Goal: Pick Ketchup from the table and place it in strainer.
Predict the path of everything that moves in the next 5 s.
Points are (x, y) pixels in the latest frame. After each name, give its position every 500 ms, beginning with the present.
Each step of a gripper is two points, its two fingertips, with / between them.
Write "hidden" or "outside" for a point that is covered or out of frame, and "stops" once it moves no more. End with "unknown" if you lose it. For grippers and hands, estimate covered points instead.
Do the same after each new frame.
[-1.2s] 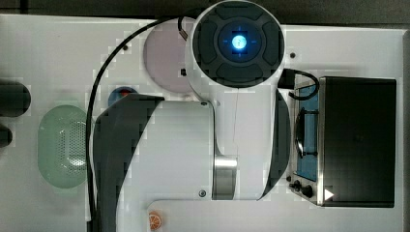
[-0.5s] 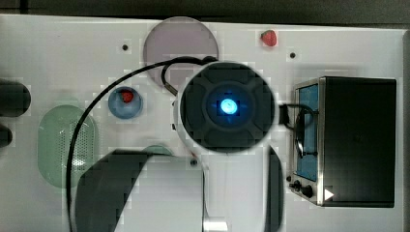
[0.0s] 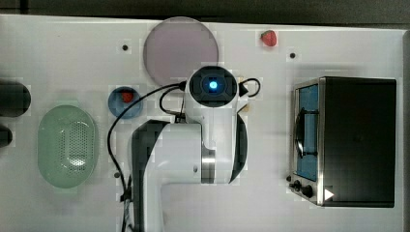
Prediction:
red ketchup bottle: hidden (194, 128) (196, 128) (202, 127) (204, 126) hidden hidden (126, 118) (90, 135) (80, 140) (73, 144)
gripper: (221, 134)/(188, 129) (218, 132)/(187, 133) (213, 138)/(185, 141) (212, 142)/(187, 144) (210, 140)/(192, 142) (213, 141)/(191, 144) (191, 117)/(163, 121) (129, 139)/(103, 142) (75, 152)/(50, 154) (71, 157)/(39, 155) (73, 152)/(39, 149)

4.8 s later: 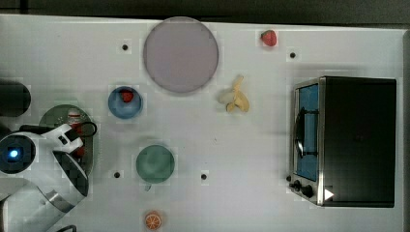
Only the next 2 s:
gripper: (77, 160)/(45, 157) (74, 129)/(36, 123) (165, 106)/(131, 82) (250, 131)/(223, 94) (254, 132)/(227, 94)

